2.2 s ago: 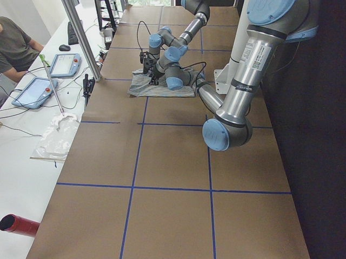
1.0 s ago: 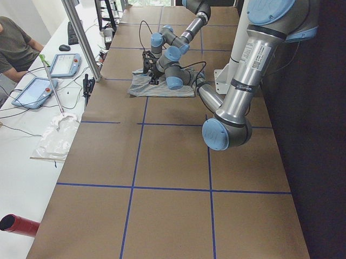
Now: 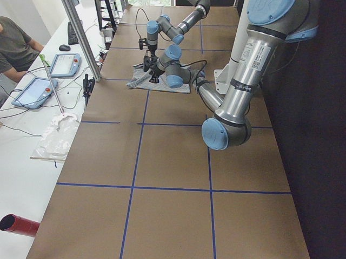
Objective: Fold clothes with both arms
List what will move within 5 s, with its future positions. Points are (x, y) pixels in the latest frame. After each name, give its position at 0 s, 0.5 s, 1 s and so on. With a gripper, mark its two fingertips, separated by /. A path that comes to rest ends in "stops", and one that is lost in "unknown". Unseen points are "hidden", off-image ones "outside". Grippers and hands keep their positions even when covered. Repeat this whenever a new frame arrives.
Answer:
robot's left gripper: (150, 82)/(150, 75) (151, 80)/(151, 73) (152, 77)/(151, 70) (152, 77)/(152, 70) (152, 76)/(152, 69) (153, 74)/(153, 67) (154, 71)/(154, 64) (154, 73)/(154, 65) (155, 76)/(154, 69) stops
robot's right gripper: (154, 62)/(153, 54) (149, 57)/(149, 49) (144, 55)/(145, 47) (140, 61)/(142, 54) (144, 64)/(145, 56) (143, 57)/(143, 50) (145, 54)/(147, 48) (160, 58)/(166, 53) (176, 62)/(183, 58) (184, 66)/(190, 62) (186, 66)/(190, 63)

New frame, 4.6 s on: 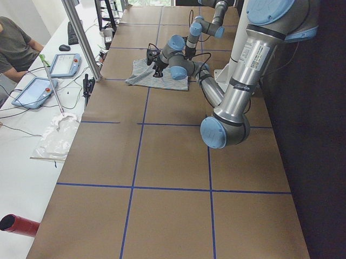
robot's left gripper: (154, 76)/(154, 69) (154, 76)/(154, 69) (154, 75)/(154, 68) (155, 76)/(154, 69) (172, 82)/(170, 75) (187, 89)/(185, 82) (188, 90)/(186, 84) (188, 90)/(186, 85) (190, 90)/(188, 86) (191, 90)/(189, 86) (190, 88)/(190, 88)

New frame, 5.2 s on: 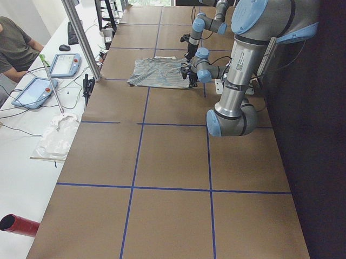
striped shirt: (161, 73) (160, 73) (159, 73) (157, 73) (154, 73) (152, 73) stops
robot's left gripper: (190, 87)/(190, 87) (193, 78)/(193, 78) (195, 69)/(195, 69) (174, 69)/(174, 68) (155, 72)/(155, 72) (138, 80)/(137, 78) (131, 78)/(131, 72) (146, 76)/(146, 76) (149, 80)/(149, 80) (139, 81)/(139, 81) (123, 83)/(123, 83)
robot's right gripper: (189, 63)/(189, 63) (189, 60)/(190, 60) (187, 55)/(187, 55) (166, 51)/(167, 51) (148, 55)/(148, 55) (136, 61)/(139, 60) (127, 55)/(136, 52) (131, 52)/(139, 49) (133, 50)/(142, 48) (136, 49)/(144, 47) (139, 48)/(147, 45)

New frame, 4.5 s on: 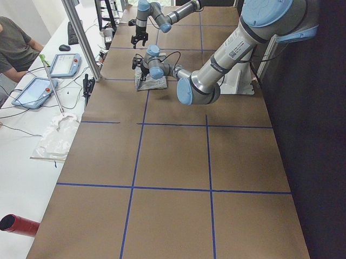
robot's left gripper: (141, 81)/(141, 81) (124, 83)/(124, 83) (115, 92)/(115, 92) (112, 110)/(112, 110) (113, 131)/(113, 131) (126, 166)/(131, 156) (138, 176)/(147, 159) (138, 173)/(147, 157) (139, 175)/(148, 158) (140, 180)/(147, 162) (140, 177)/(147, 158)
robot's right gripper: (136, 49)/(144, 47) (139, 48)/(146, 46) (139, 42)/(146, 39) (144, 25)/(147, 21) (153, 13)/(154, 9) (163, 10)/(162, 6) (166, 8)/(165, 4) stops

